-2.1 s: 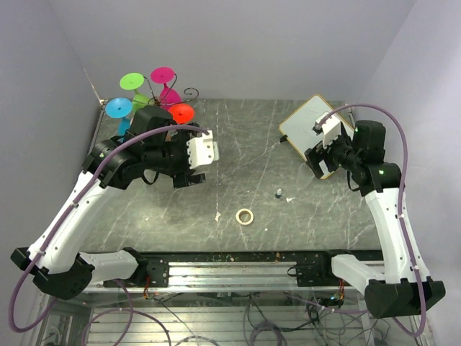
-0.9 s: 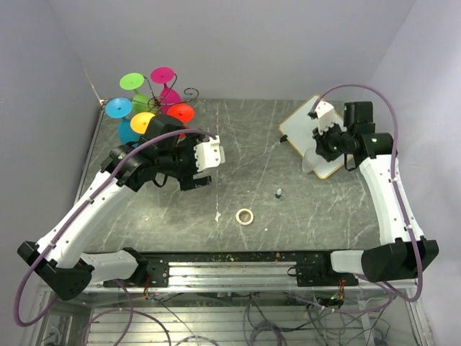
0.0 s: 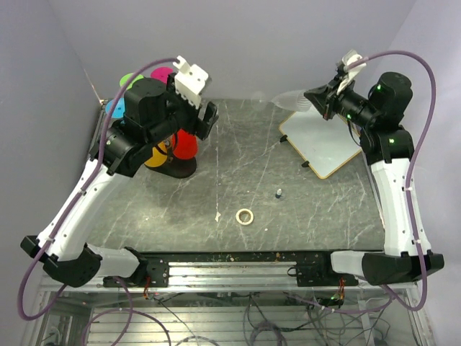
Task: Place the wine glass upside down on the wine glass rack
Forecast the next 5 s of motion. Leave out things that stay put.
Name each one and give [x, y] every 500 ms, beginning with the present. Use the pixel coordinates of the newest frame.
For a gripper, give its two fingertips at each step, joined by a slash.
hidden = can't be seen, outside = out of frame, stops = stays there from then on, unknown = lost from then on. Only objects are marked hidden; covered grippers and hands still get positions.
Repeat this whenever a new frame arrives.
clear wine glass: [285, 100] [268, 94] [265, 97] [265, 99] [260, 101] [240, 92] [220, 76] [218, 78] [215, 91] [208, 100] [202, 108]
robot's left gripper: [195, 97]/[218, 116] [201, 91]/[219, 94] [213, 100]/[224, 100] [220, 104]/[224, 104] [223, 103]/[223, 103] [204, 93]/[204, 93] [174, 64]/[174, 64] [183, 59]/[183, 59] [189, 66]/[189, 66] [186, 72]/[186, 72] [183, 81]/[183, 81]
robot's right gripper: [305, 93]/[306, 92] [295, 84]/[296, 83] [292, 86]/[293, 85] [291, 89]/[291, 88] [290, 91]/[291, 90] [294, 93]/[307, 81] [299, 120]/[321, 105] [289, 145]/[306, 128] [284, 148]/[300, 131] stops

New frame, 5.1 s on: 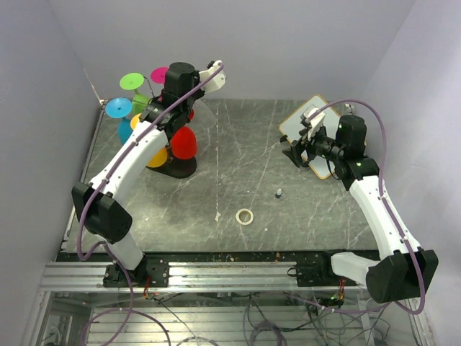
clear wine glass: [202, 109] [199, 112] [200, 116] [200, 119] [204, 119] [208, 118] [208, 117] [202, 119] [198, 120] [198, 119] [196, 116]
robot's left gripper: [182, 81]/[182, 81] [179, 84]/[179, 84] [179, 86]/[179, 86] [182, 89]/[182, 89] [188, 90]/[188, 90] [191, 86]/[191, 86] [191, 87]/[191, 87] [190, 88]/[191, 90] stops

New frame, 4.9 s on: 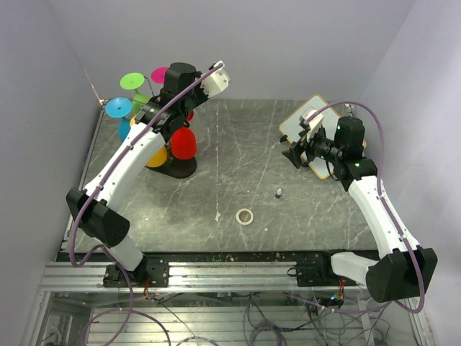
robot's left gripper: [188, 86]/[192, 91] [189, 89]/[193, 94] [188, 92]/[192, 97] [187, 92]/[191, 98] [184, 90]/[188, 96] [167, 87]/[173, 93] [127, 81]/[158, 91] [114, 85]/[148, 90] [110, 96]/[145, 103] [104, 118]/[139, 123] [105, 130]/[139, 135]
robot's right gripper: [283, 152]/[298, 134] [283, 152]/[298, 134] [283, 152]/[298, 134] [283, 152]/[298, 134] [283, 152]/[298, 134] [283, 152]/[298, 134] [293, 138]/[318, 126] [315, 121]/[345, 117] [320, 118]/[352, 112] [328, 122]/[361, 118] [330, 132]/[364, 127]

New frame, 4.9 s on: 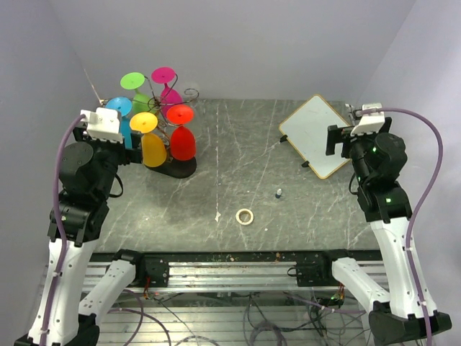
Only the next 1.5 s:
robot's right gripper: [331, 131]/[365, 126] [331, 135]/[365, 130] [334, 137]/[368, 133] [333, 140]/[367, 135]

